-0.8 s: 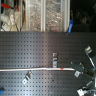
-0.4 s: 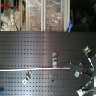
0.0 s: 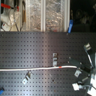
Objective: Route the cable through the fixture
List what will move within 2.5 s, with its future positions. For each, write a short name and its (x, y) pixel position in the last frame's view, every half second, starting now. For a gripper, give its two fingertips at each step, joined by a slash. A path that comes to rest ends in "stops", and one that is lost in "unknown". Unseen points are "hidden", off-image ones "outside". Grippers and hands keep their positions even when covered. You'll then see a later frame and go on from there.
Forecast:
white cable with red band: (40, 69) (39, 68) (38, 67) stops
robot gripper: (79, 70)/(81, 68) (78, 70)/(79, 68) (77, 70)/(78, 69) (77, 69)/(78, 68) (75, 67)/(77, 66) (75, 67)/(77, 66)

